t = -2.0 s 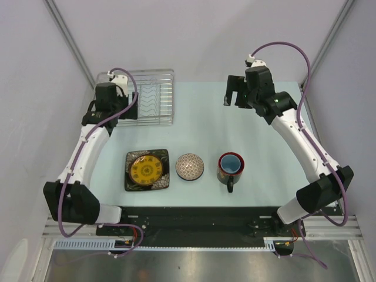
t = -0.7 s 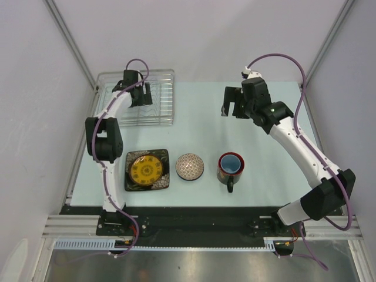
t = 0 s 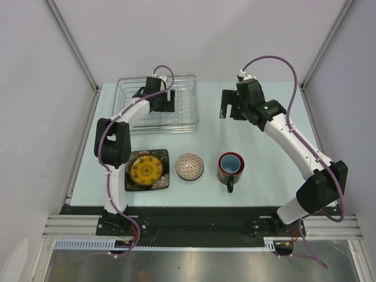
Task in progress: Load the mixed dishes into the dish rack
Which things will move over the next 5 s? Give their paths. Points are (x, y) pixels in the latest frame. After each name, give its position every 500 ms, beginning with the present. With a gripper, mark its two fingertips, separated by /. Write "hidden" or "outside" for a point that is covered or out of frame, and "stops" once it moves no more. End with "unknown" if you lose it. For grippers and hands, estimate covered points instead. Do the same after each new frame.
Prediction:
wire dish rack: (156, 105) (165, 110) (167, 110) (167, 111) (175, 113) (183, 115) (187, 116) (191, 117) stops
robot's left gripper: (159, 109)/(174, 110) (168, 112)/(184, 113) (145, 93)/(164, 95) (116, 125)/(135, 126) (119, 125)/(138, 126) (133, 132)/(150, 135) (138, 132)/(154, 135) (140, 129)/(157, 133) (135, 114)/(153, 119) (149, 133)/(164, 144) (159, 145)/(172, 158)
robot's right gripper: (221, 113)/(242, 114) (215, 117)/(235, 117) (206, 114)/(224, 114) (207, 120)/(223, 121) (221, 126)/(237, 128) (226, 125)/(242, 128) (233, 129)/(248, 132) (235, 123)/(253, 127) (213, 128)/(230, 128) (194, 154)/(206, 150) (198, 164)/(206, 161)

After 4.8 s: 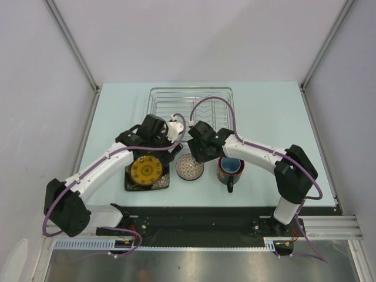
brown patterned bowl: (190, 166) (189, 167) (189, 167) (189, 166) (192, 164) (196, 143) (205, 119) (220, 106) hidden (223, 109) (223, 110)
robot's left gripper: (160, 145)/(172, 158) (155, 147)/(168, 160) (154, 145)/(167, 158) (154, 144)/(167, 157) (154, 142)/(167, 155) (154, 142)/(168, 155) (154, 142)/(167, 155) (152, 143)/(166, 156) (151, 143)/(165, 155) (148, 142)/(162, 154) (146, 143)/(161, 155)
robot's right gripper: (197, 162)/(206, 159) (198, 164)/(204, 162) (201, 163)/(201, 163) (202, 159)/(202, 159) (204, 157)/(204, 157) (206, 145)/(207, 145) (229, 108)/(229, 108) (231, 99)/(231, 99) (236, 95)/(237, 95) (226, 105)/(226, 105) (222, 110)/(224, 109)

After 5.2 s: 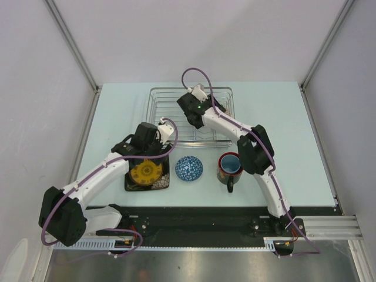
brown patterned bowl: (223, 111) (223, 114) (223, 115) (221, 118) hidden (219, 105) (218, 103) (217, 105) hidden (216, 113) (216, 115)
robot's right gripper: (219, 113)/(225, 110) (219, 118)/(226, 115) (223, 123)/(233, 120) (228, 118)/(230, 118) (228, 106)/(229, 106) (225, 100)/(226, 99) (223, 97)/(224, 97) (221, 102)/(222, 102) (220, 105)/(234, 100) (222, 100)/(238, 96) (221, 99)/(238, 95)

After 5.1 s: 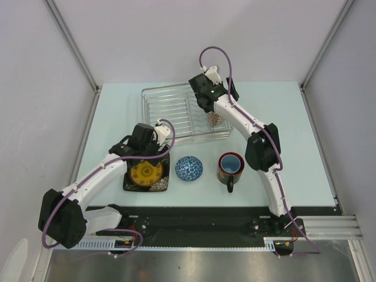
wire dish rack: (186, 113) (186, 113) (188, 114) (191, 116) (193, 117) stops
brown patterned bowl: (216, 115) (217, 114) (219, 115) (222, 118) (225, 121) stops
robot's left gripper: (143, 144)/(158, 156) (141, 145)/(156, 156) (126, 126)/(143, 133) (130, 131)/(146, 136) (131, 130)/(147, 135) (129, 127)/(146, 132) (127, 126)/(144, 132) (127, 126)/(144, 132) stops
robot's right gripper: (221, 100)/(239, 96) (231, 114)/(252, 112) (232, 124)/(251, 124) (235, 133)/(254, 133) (232, 132)/(252, 132) (200, 136)/(221, 133) (191, 166)/(208, 159) (191, 172)/(206, 165) (192, 171)/(203, 167) (196, 172)/(199, 170) (202, 164)/(202, 164)

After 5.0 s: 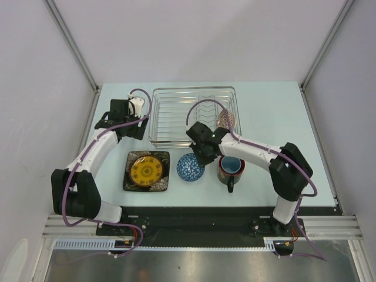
blue patterned bowl: (191, 167) hidden (227, 84) (229, 85) (225, 90) hidden hidden hidden (224, 107) stops
robot's left gripper: (124, 127)/(141, 133) (124, 127)/(141, 133) (123, 130)/(140, 136) (122, 130)/(139, 136) (122, 130)/(139, 136) (122, 130)/(139, 136) (122, 131)/(139, 137) (122, 131)/(139, 137) (116, 132)/(134, 138) (105, 154)/(122, 163) (109, 163)/(124, 172)
robot's right gripper: (202, 164)/(202, 164) (237, 77)/(238, 77) (236, 80)/(236, 80) (235, 81)/(236, 81) (237, 93)/(237, 93) (237, 99)/(237, 99) (233, 106)/(234, 105) (225, 107)/(239, 102) (219, 95)/(243, 93) (190, 153)/(203, 147) (170, 157)/(181, 153)

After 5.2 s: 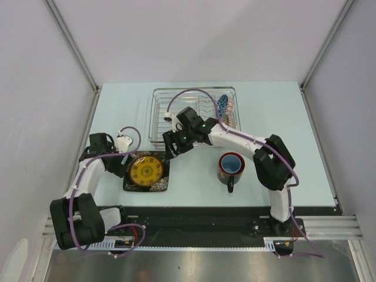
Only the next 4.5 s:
robot's left gripper: (109, 162)/(124, 171) (109, 160)/(124, 169) (109, 161)/(124, 169) (113, 159)/(128, 169) (110, 160)/(123, 174) (111, 153)/(124, 168) (122, 166)/(135, 176) (120, 161)/(133, 169) (128, 167)/(138, 172) (133, 167)/(140, 171)
robot's right gripper: (166, 159)/(176, 154) (159, 164)/(168, 158) (157, 176)/(165, 169) (156, 174)/(163, 168) (157, 172)/(163, 167) (158, 171)/(162, 168) (159, 169)/(160, 168) (158, 166)/(158, 166) stops

